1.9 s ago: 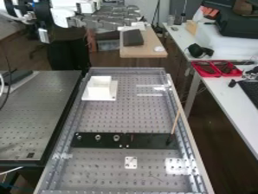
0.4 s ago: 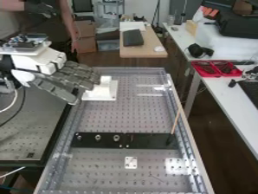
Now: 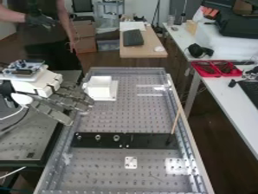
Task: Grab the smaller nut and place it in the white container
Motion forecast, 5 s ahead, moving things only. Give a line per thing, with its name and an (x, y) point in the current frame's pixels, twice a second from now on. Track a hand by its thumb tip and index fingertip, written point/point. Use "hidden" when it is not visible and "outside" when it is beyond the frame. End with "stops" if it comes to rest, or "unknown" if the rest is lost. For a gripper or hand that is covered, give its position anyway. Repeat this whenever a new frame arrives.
five-fingered robot hand: (68, 101)/(80, 94) (67, 116)/(77, 110) (72, 126)/(80, 122) (75, 132)/(82, 129) (76, 136)/(82, 133) (77, 138)/(82, 136) stops
human hand, in black glove on the left: (51, 23)/(57, 22) (50, 29)/(56, 29) (51, 34)/(57, 34) (54, 38)/(60, 38) (55, 40)/(61, 40) (56, 41)/(63, 42) (57, 42)/(63, 43) stops

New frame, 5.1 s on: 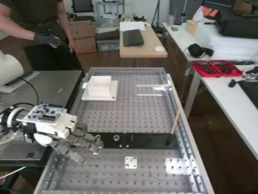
five-fingered robot hand: (77, 139)/(82, 137) (77, 139)/(82, 137) (77, 139)/(82, 137) (77, 139)/(81, 137) (77, 136)/(82, 135) (78, 131)/(83, 130) (83, 118)/(88, 116) (94, 97)/(99, 95) (100, 84)/(106, 83) (100, 82)/(107, 80) (102, 76)/(111, 74)
human hand, in black glove on the left: (57, 42)/(64, 43) (58, 42)/(64, 43) (58, 42)/(64, 43) (58, 42)/(64, 43) (58, 41)/(64, 41) (58, 37)/(64, 36) (61, 29)/(66, 28) (69, 23)/(75, 22) (74, 20)/(80, 20) (75, 21)/(81, 21) (76, 22)/(82, 21)

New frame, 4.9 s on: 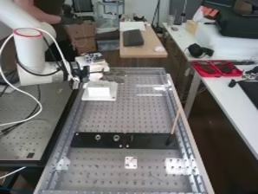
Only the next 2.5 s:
five-fingered robot hand: (101, 80)/(109, 78) (106, 61)/(118, 57) (111, 42)/(128, 36) (116, 23)/(136, 15) (119, 22)/(139, 15) (120, 24)/(141, 17)

